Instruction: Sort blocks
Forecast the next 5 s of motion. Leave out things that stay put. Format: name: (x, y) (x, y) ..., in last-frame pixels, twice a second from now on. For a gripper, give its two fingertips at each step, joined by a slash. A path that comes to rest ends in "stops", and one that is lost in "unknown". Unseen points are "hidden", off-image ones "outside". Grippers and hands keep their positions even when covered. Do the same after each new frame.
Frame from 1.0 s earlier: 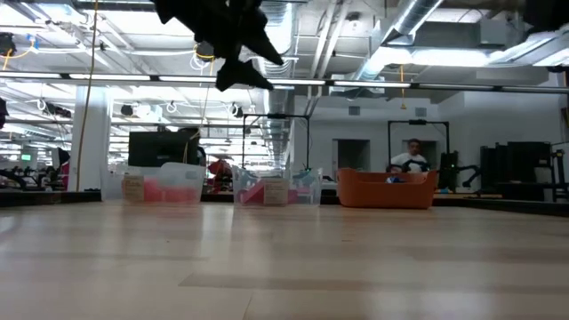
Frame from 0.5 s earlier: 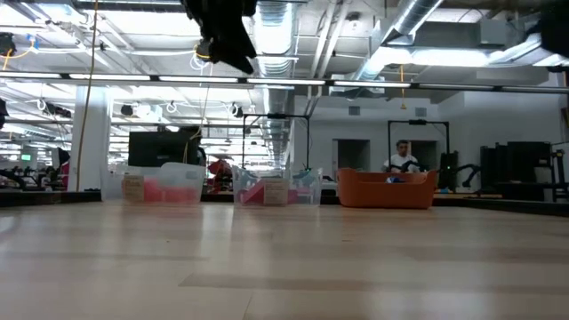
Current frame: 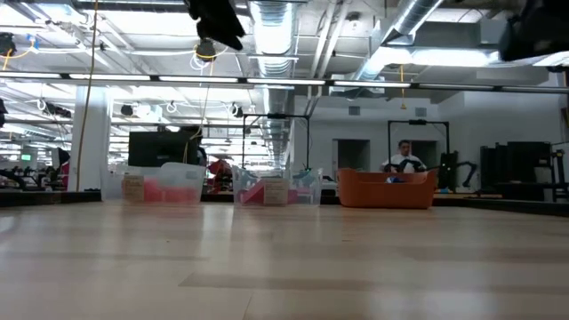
blue block: hidden hidden hidden hidden (391, 149) (379, 150) (374, 159) hidden hidden hidden hidden
robot's left gripper: (242, 52)/(244, 41) (220, 39)/(219, 28) (209, 41)/(207, 30) (207, 41)/(206, 31) (202, 39)/(202, 29) (194, 34)/(199, 20) (171, 51)/(179, 33) (163, 67)/(169, 50) (154, 77)/(160, 68) (158, 75)/(163, 66) (153, 86)/(157, 79)
robot's right gripper: outside outside outside outside (452, 163)/(445, 162) (383, 155)/(386, 155) (362, 156)/(373, 162) (377, 91)/(388, 104) (407, 77)/(415, 91) (435, 40)/(436, 54) (444, 56)/(443, 66)

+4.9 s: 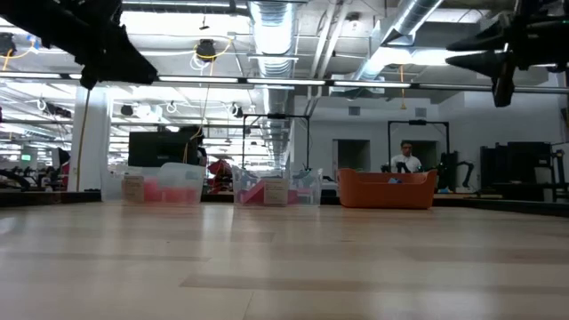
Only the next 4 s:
robot's left gripper: (155, 81)/(159, 74) (154, 95)/(159, 93) (175, 78)/(174, 73) (155, 116)/(156, 112) stops
robot's right gripper: (446, 50)/(446, 61) (439, 100)/(439, 104) (439, 88)/(439, 92) (441, 104)/(441, 108) (441, 106)/(442, 110) (456, 91)/(455, 96) stops

